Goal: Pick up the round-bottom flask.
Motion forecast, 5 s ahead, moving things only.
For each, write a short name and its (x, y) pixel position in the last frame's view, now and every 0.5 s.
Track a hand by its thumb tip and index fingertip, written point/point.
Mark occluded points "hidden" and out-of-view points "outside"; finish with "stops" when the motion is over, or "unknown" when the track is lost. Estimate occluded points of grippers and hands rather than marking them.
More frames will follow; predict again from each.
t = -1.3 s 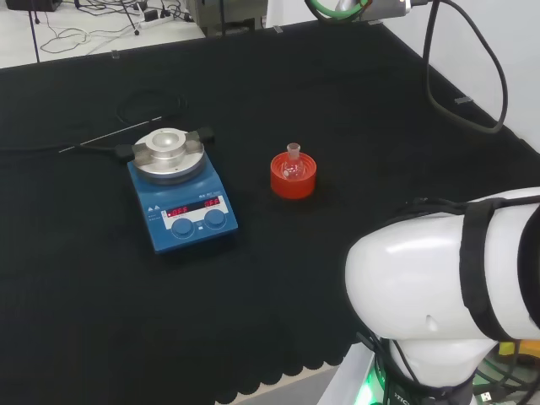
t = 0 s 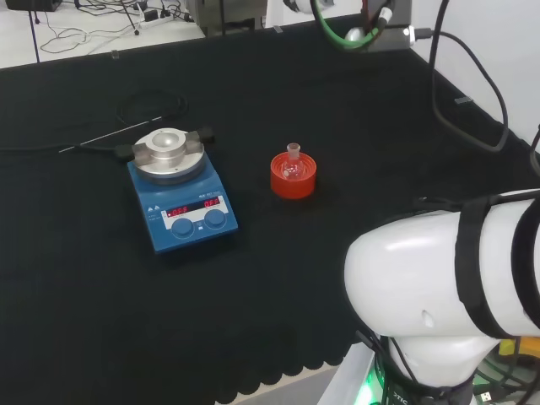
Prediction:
robot hand: outside outside (296, 110)/(310, 86) (294, 127)/(311, 100) (291, 148)/(313, 117) (285, 153)/(300, 123) (282, 154)/(295, 127) (283, 155)/(295, 133) (283, 157)/(295, 139) (286, 159)/(297, 143) (285, 159)/(296, 145)

